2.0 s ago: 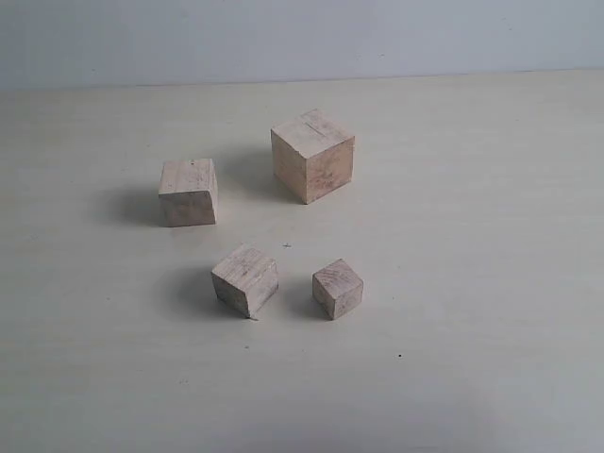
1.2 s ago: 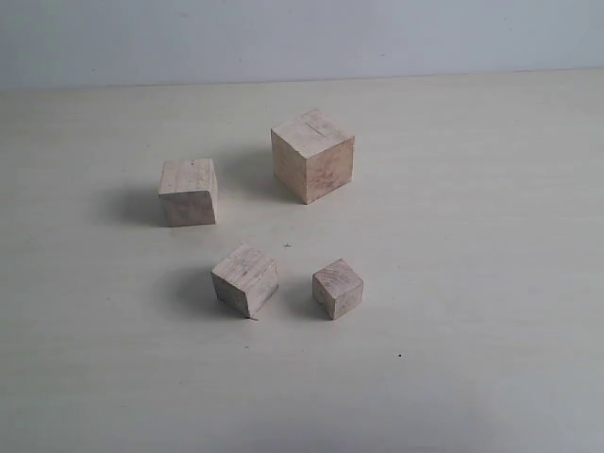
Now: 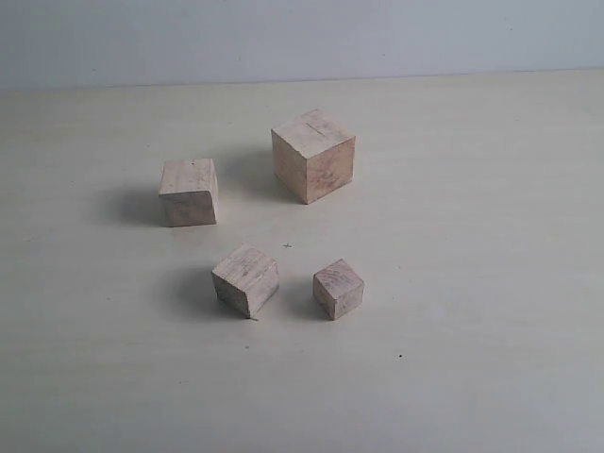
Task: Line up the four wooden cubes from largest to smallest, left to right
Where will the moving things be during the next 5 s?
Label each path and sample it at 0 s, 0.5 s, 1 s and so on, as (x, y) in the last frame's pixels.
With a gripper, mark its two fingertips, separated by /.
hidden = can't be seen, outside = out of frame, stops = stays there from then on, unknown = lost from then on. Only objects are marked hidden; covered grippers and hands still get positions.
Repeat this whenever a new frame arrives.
largest wooden cube: (313, 156) (313, 156) (313, 156) (313, 156) (313, 156) (313, 156) (313, 156) (309, 157) (221, 113) (170, 148) (127, 204)
robot's right gripper: outside outside (493, 63)/(494, 63) (427, 83)/(427, 83) (290, 106)/(355, 77) (283, 125)/(344, 98) (275, 136)/(333, 111) (286, 160)/(330, 139) (249, 109)/(287, 80) (66, 209)/(86, 146) (111, 224)/(126, 168)

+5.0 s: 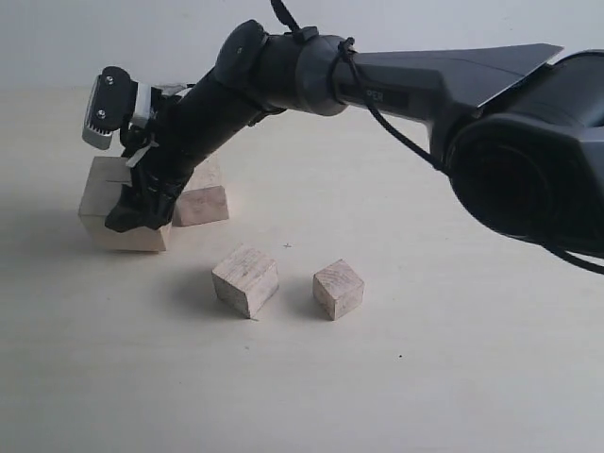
largest wooden cube: (127, 204) (187, 190) (179, 206) stops
second-largest wooden cube: (199, 190) (257, 177) stops
robot's right gripper: (111, 224)/(126, 168) (174, 208)/(185, 158) (166, 221)/(176, 172) (167, 222)/(175, 171) (163, 220)/(173, 165) (150, 200)/(166, 146) (141, 216)/(154, 158) (146, 212)/(162, 154) (133, 132)/(166, 77) (217, 84)/(279, 60) (235, 112)/(298, 105)

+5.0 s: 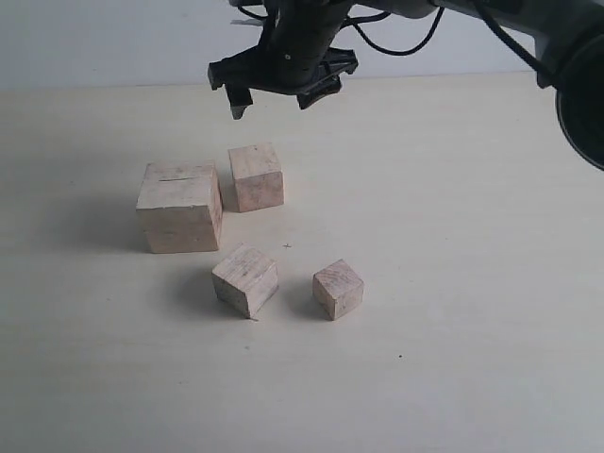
second-largest wooden cube: (257, 177) (257, 177) (257, 177) (257, 177) (272, 170) (265, 183) (258, 196) (252, 206) (250, 209) (247, 211) (244, 213)
robot's right gripper: (235, 112)/(298, 105) (225, 143)/(288, 133) (223, 151)/(286, 141) (227, 172)/(288, 162) (249, 178)/(292, 159) (286, 147)/(295, 113) (264, 204)/(263, 169) (257, 223)/(254, 186) (252, 233)/(250, 197) (246, 229)/(247, 191) (236, 229)/(241, 189)

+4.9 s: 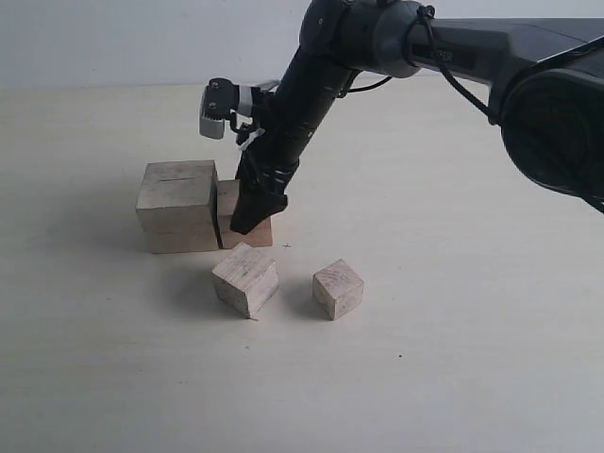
second-smallest wooden cube: (245, 279) (245, 279) (245, 279) (245, 279) (245, 279) (247, 277) (271, 220) (346, 144) (328, 166) (310, 187) (296, 207)
robot's right gripper: (238, 230)/(242, 189) (227, 186)/(242, 146) (261, 105)/(263, 104) (227, 225)/(234, 218) (213, 294)/(261, 247) (233, 309)/(274, 264) (253, 231)/(283, 197) (360, 176)/(364, 143) (337, 224)/(333, 190) (317, 223)/(315, 189) (310, 225)/(309, 191)

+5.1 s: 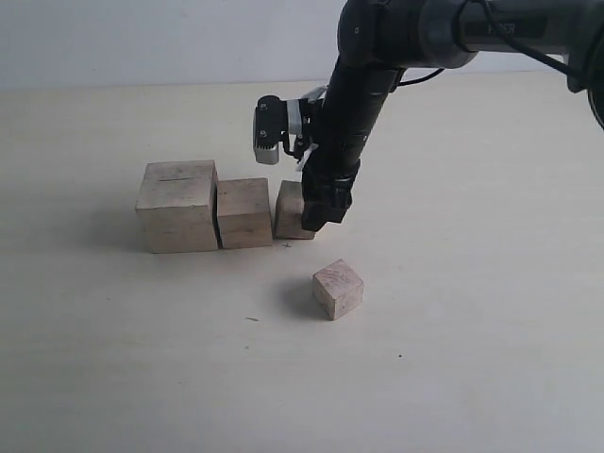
second-smallest wooden cube: (296, 210) (295, 211) (294, 214) (294, 214) (294, 214) (289, 215) stops
robot's right gripper: (310, 229)/(309, 196) (308, 230)/(307, 196) (297, 229)/(299, 190) (324, 183)/(346, 145) (334, 215)/(361, 181) (314, 216)/(344, 186) (325, 195)/(355, 163) (299, 167)/(300, 167) (355, 247)/(355, 247) (313, 301)/(361, 270) (319, 297)/(365, 268)

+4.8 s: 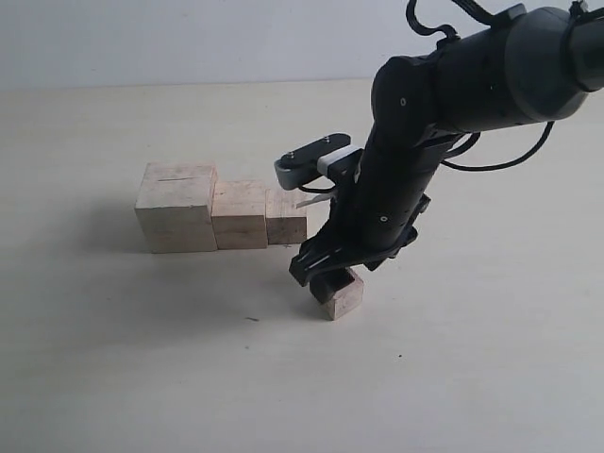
smallest wooden cube: (338, 289) (339, 290) (361, 239) (374, 193) (357, 194) (343, 207) (334, 213) (329, 214) stops
robot's right gripper: (317, 299)/(365, 268) (319, 297)/(366, 268) (333, 297)/(365, 276) (385, 193)/(402, 169) (364, 213)/(371, 187) (353, 219)/(349, 192) (342, 229)/(338, 202) (335, 228)/(332, 202) (329, 228)/(327, 202) (329, 234)/(327, 199) (336, 194)/(344, 156)

